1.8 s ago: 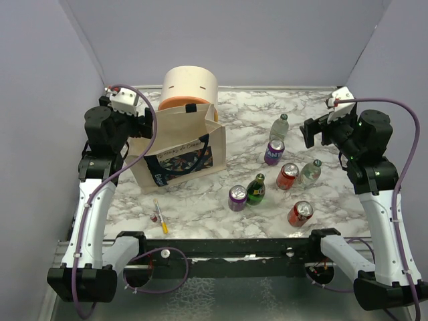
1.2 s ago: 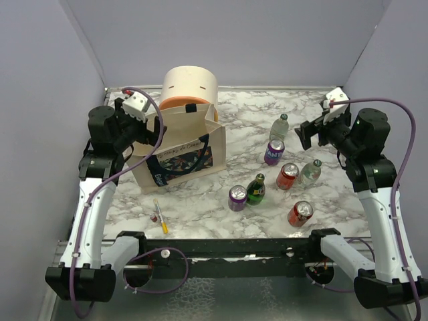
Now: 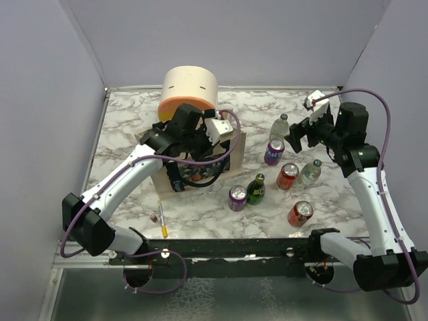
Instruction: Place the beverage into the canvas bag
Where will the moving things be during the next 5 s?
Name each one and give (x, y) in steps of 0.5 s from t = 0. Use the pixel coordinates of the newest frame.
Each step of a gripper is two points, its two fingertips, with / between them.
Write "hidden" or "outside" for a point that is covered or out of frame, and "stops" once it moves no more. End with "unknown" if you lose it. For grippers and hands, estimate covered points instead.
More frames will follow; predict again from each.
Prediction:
beige canvas tote bag: (193, 157) (207, 159) (208, 155) (206, 153) (205, 154) (209, 162) stops
purple soda can: (274, 152) (274, 152) (274, 152) (274, 152) (274, 152) (274, 152) (274, 152) (274, 152) (274, 152) (274, 149) (271, 123)
robot's left gripper: (212, 153)/(212, 153) (220, 137)/(223, 139) (212, 126)/(226, 141) (176, 112)/(194, 124) (187, 135)/(189, 136) (193, 152)/(193, 152) (186, 145)/(194, 151) (182, 132)/(194, 143) (182, 131)/(194, 142) stops
robot's right gripper: (286, 136)/(307, 120) (284, 138)/(304, 123) (275, 141)/(291, 124) (255, 140)/(264, 125) (252, 125)/(258, 117) (251, 120)/(258, 110) (267, 137)/(282, 122) (270, 153)/(286, 139) (268, 157)/(282, 145) (268, 154)/(279, 145) (271, 122)/(283, 110)

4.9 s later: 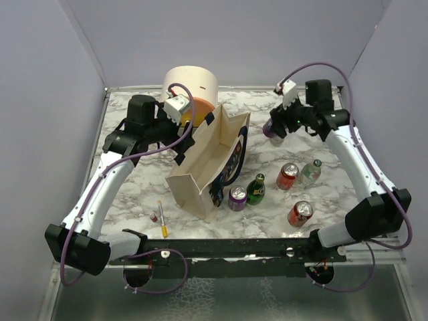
purple soda can: (274, 126) (246, 103) (217, 130) (228, 128) (223, 138) (223, 145) (224, 147) (226, 149) (227, 151) stops
robot's left gripper: (179, 129)/(195, 142) (185, 133)/(196, 144) (188, 140)/(193, 145) (193, 147)/(193, 147) (196, 150)/(196, 151) (198, 151)/(198, 151) (199, 151)/(199, 151) (196, 144)/(200, 148) (198, 145)/(200, 147) (201, 148)/(201, 148) (200, 149)/(200, 149)
robot's right gripper: (271, 128)/(283, 117) (246, 109)/(254, 92) (216, 136)/(221, 121) (226, 129)/(235, 115) (221, 141)/(227, 126) (219, 148)/(226, 133) (222, 151)/(230, 137) (223, 154)/(230, 140) (225, 157)/(231, 142) (225, 158)/(232, 143) (227, 160)/(233, 146)

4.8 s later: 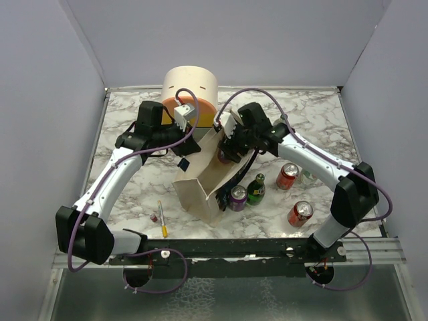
robot's right gripper: (225, 156)/(232, 142) (226, 162)/(233, 148) (225, 161)/(232, 148) (225, 162)/(232, 148) (226, 162)/(232, 149) (224, 163)/(233, 146) (223, 163)/(232, 146) (221, 157)/(231, 139) (220, 150)/(231, 131) (231, 128)/(246, 107) (279, 161)/(298, 145)

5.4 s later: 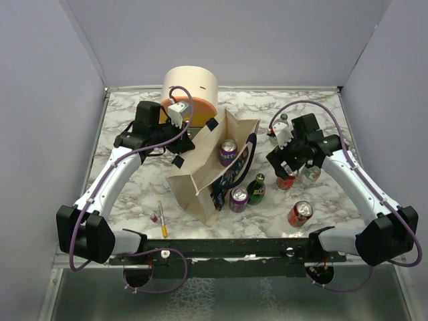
red soda can: (287, 176) (287, 176) (287, 176) (285, 170) (282, 116) (257, 121) (232, 127) (233, 144) (236, 148) (238, 147) (241, 148)
robot's left gripper: (194, 146)/(194, 146) (194, 146)/(194, 146) (193, 145)/(194, 146) (193, 145)/(193, 145) (194, 145)/(194, 145) (194, 145)/(195, 145) (194, 145)/(195, 145) (193, 140)/(195, 142) (194, 135)/(201, 145) (213, 156)/(217, 172) (225, 172)/(225, 187)
robot's right gripper: (277, 174)/(293, 158) (282, 175)/(297, 161) (282, 178)/(293, 167) (280, 173)/(290, 163) (282, 115)/(296, 104) (239, 101)/(251, 85) (225, 127)/(234, 113) (231, 146)/(238, 132) (234, 150)/(241, 136) (236, 146)/(244, 135) (236, 147)/(244, 135)

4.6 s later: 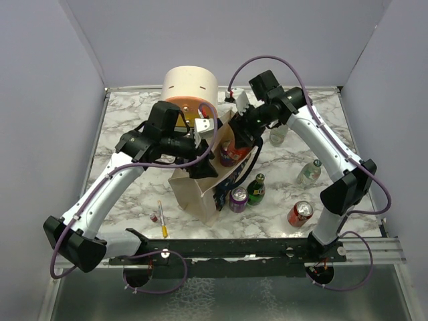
robot's left gripper: (215, 158)/(218, 174) (225, 176)/(224, 189) (225, 187)/(223, 194) (224, 188)/(223, 194) (224, 191)/(224, 191) stops
robot's right gripper: (236, 146)/(244, 135) (237, 147)/(245, 135) (238, 149)/(245, 136) (235, 153)/(241, 138) (228, 156)/(233, 141) (232, 163)/(236, 149) (238, 163)/(244, 149) (237, 166)/(243, 152) (236, 168)/(242, 155) stops

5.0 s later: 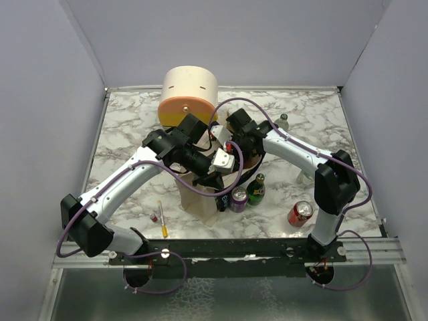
red soda can: (300, 214) (300, 214) (300, 214) (300, 214) (300, 214) (300, 214) (300, 214) (300, 214) (300, 214) (300, 212) (291, 196)
robot's left gripper: (224, 188)/(224, 188) (224, 188)/(224, 188) (224, 187)/(223, 188) (223, 187)/(223, 187) (224, 184)/(224, 185) (223, 182)/(223, 182) (222, 179)/(222, 179) stops
robot's right gripper: (234, 168)/(240, 155) (235, 170)/(242, 152) (234, 167)/(241, 149) (232, 155)/(241, 136) (242, 133)/(257, 114) (278, 166)/(289, 147) (290, 201)/(294, 180) (295, 217)/(299, 196) (301, 218)/(306, 198) (303, 216)/(307, 202) (287, 195)/(295, 182)

